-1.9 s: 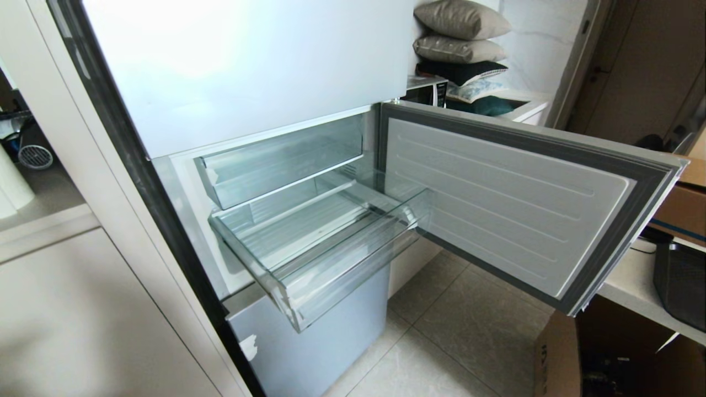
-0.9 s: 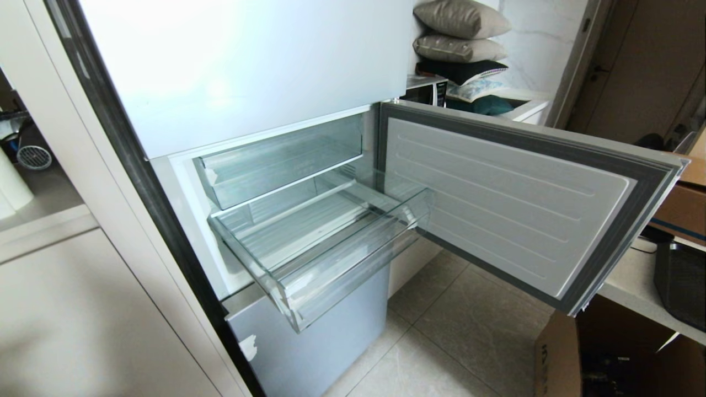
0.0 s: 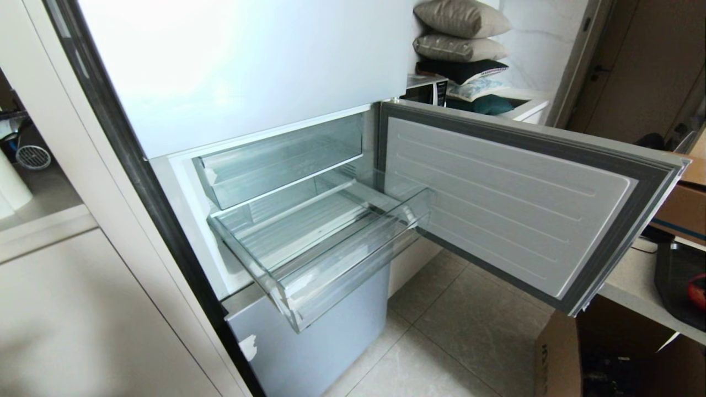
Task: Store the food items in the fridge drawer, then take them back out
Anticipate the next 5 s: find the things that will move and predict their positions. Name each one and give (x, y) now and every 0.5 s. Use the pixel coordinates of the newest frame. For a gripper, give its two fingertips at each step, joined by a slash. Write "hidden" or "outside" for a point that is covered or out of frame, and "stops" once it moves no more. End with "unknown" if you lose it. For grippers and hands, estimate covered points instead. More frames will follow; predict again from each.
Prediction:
clear plastic fridge drawer: (319, 240) (319, 240) (319, 240) (319, 240) (319, 240) (319, 240) (316, 237) (310, 231) (304, 224) (300, 221) (299, 219)
robot's right gripper: (700, 278)/outside outside outside outside (569, 366)/(569, 365) (490, 272)/(490, 272) (445, 258)/(445, 258) (412, 245)/(413, 244) (378, 214)/(379, 214) (385, 238)/(386, 238) (467, 242)/(468, 242)

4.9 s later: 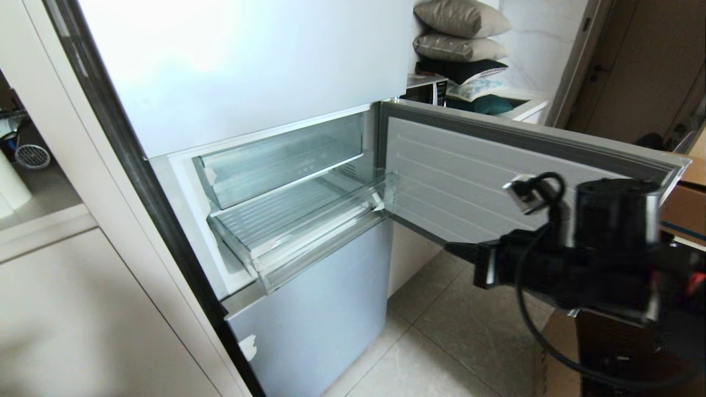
robot's left gripper: outside outside outside (197, 269)/(199, 270) (308, 252)/(309, 252) (311, 242)/(313, 242) (303, 242)/(305, 242) (301, 246)/(302, 246) (305, 240)/(307, 241) (308, 229)/(310, 230) (303, 218)/(305, 218)
robot's right gripper: (447, 241)/(448, 241) (672, 295)/(673, 295) outside outside outside outside outside outside outside outside outside

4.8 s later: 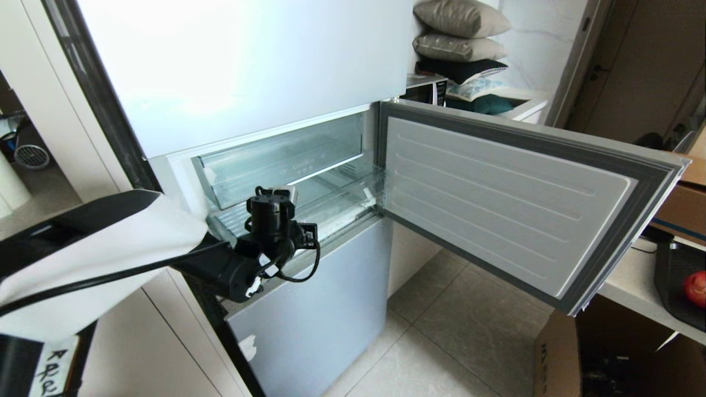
robot's left gripper: (304, 221)/(306, 221) (301, 209)/(302, 209) (291, 205)/(292, 205) (295, 204)/(297, 204) (294, 202)/(295, 202) (290, 209)/(291, 209) (267, 211)/(269, 211) (30, 209)/(33, 209) outside outside outside

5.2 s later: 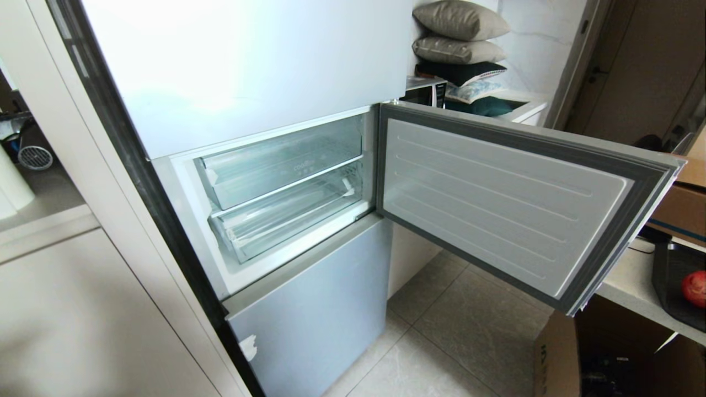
silver fridge door: (518, 201) (518, 201) (518, 201) (518, 201) (518, 201) (518, 201) (517, 207) (507, 217) (472, 232) (415, 240) (354, 234)
robot's right gripper: outside outside outside outside (680, 186)/(681, 187) (666, 195)/(667, 196) (661, 204)/(662, 205) (636, 227)/(637, 227) (604, 265)/(605, 265) (511, 239)/(512, 239) (387, 206)/(388, 206)

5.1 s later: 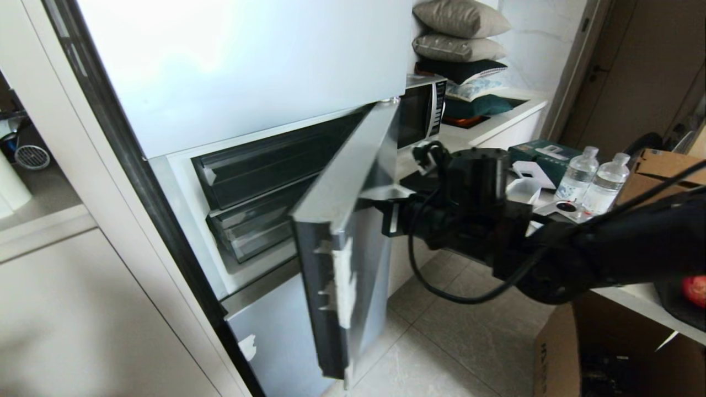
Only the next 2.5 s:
silver fridge door: (346, 233) (320, 218) (294, 204) (284, 198) stops
robot's right gripper: (372, 202)/(372, 202) (290, 172)/(291, 172) (344, 187)/(345, 187) (700, 246)/(702, 246) outside outside

